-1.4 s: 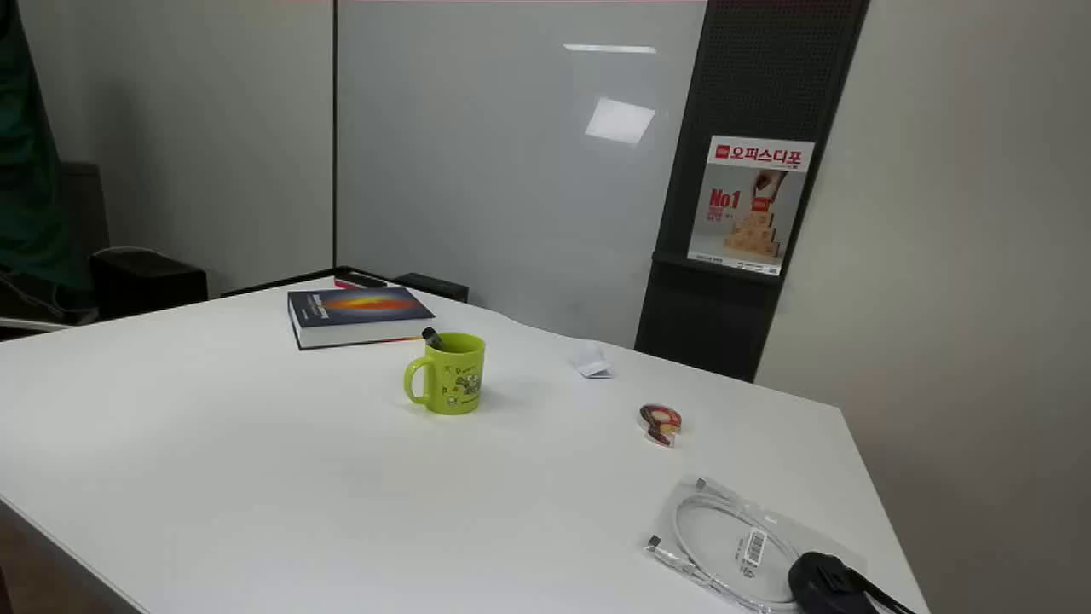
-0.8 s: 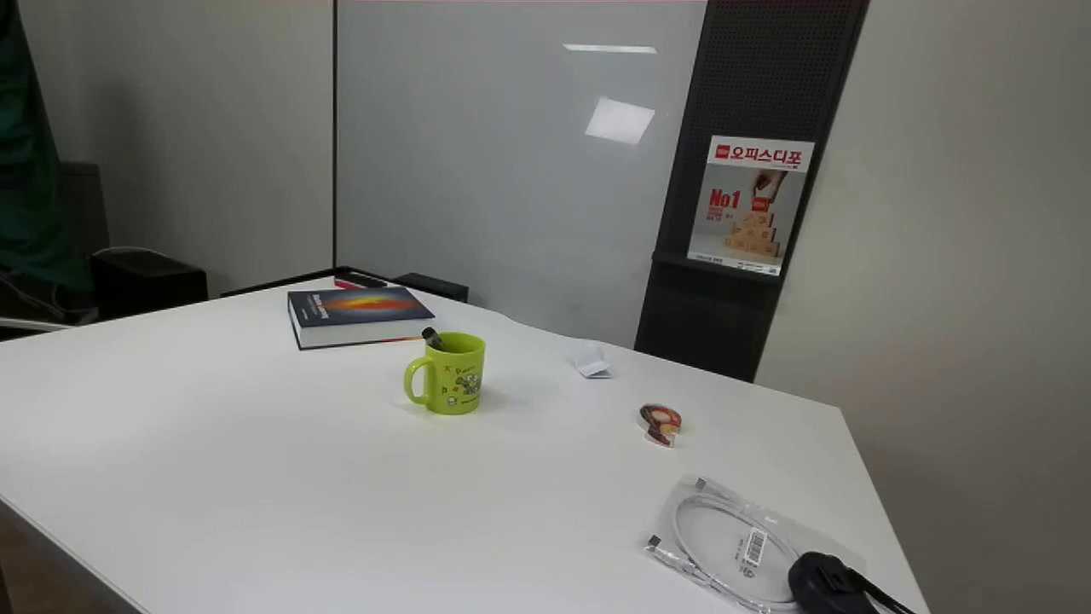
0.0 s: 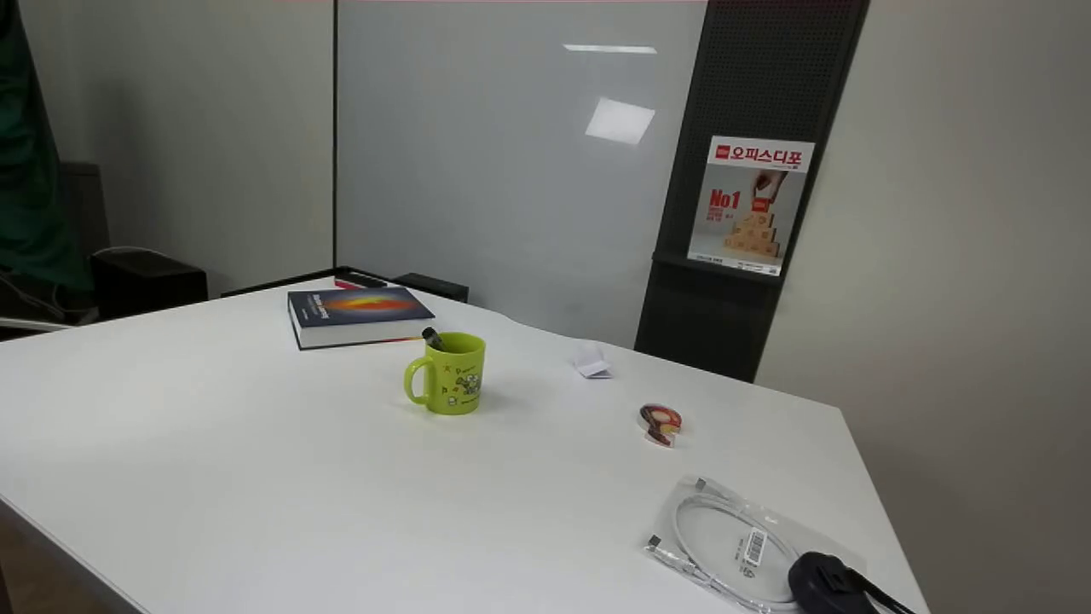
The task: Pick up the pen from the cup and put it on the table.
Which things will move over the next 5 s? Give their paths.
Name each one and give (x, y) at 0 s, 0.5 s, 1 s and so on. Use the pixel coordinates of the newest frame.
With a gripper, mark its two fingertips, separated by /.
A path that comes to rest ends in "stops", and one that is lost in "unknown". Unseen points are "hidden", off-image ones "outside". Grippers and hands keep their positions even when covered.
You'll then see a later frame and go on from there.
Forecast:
black and grey marker pen: (448, 367) (448, 367) (448, 367) (448, 367) (448, 367) (448, 367) (448, 367) (448, 367) (448, 367) (449, 357) (444, 322)
gripper: outside (450, 102)/(411, 102) (455, 163)/(428, 158) (457, 171)/(428, 167) (458, 257)/(430, 247) (437, 320)/(407, 303) (442, 325)/(411, 307) (445, 332)/(414, 314) (437, 348)/(417, 334) (432, 342)/(425, 337) (429, 302)/(421, 298)

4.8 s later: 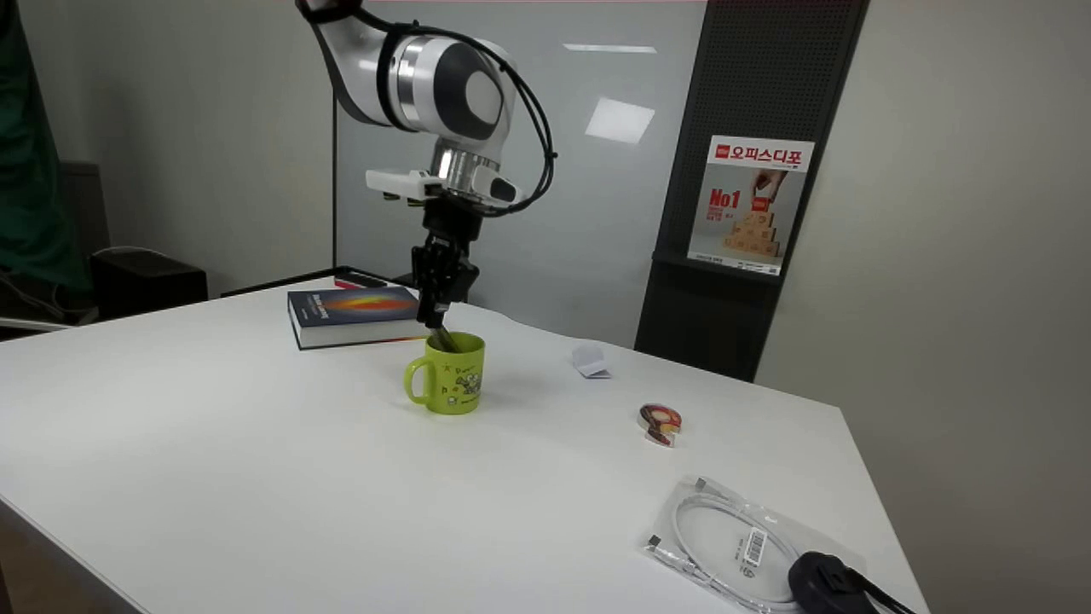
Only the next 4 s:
black and grey marker pen: (450, 350) (417, 285) (398, 280) (404, 305) (404, 316) (400, 343) (389, 370) (372, 390) (357, 403)
gripper: (432, 327)/(425, 323) (400, 252)/(392, 249) (375, 234)/(364, 232) (394, 297)/(382, 295) (390, 307)/(378, 306) (387, 337)/(374, 335) (376, 369)/(363, 368) (355, 391)/(341, 389) (357, 401)/(318, 395)

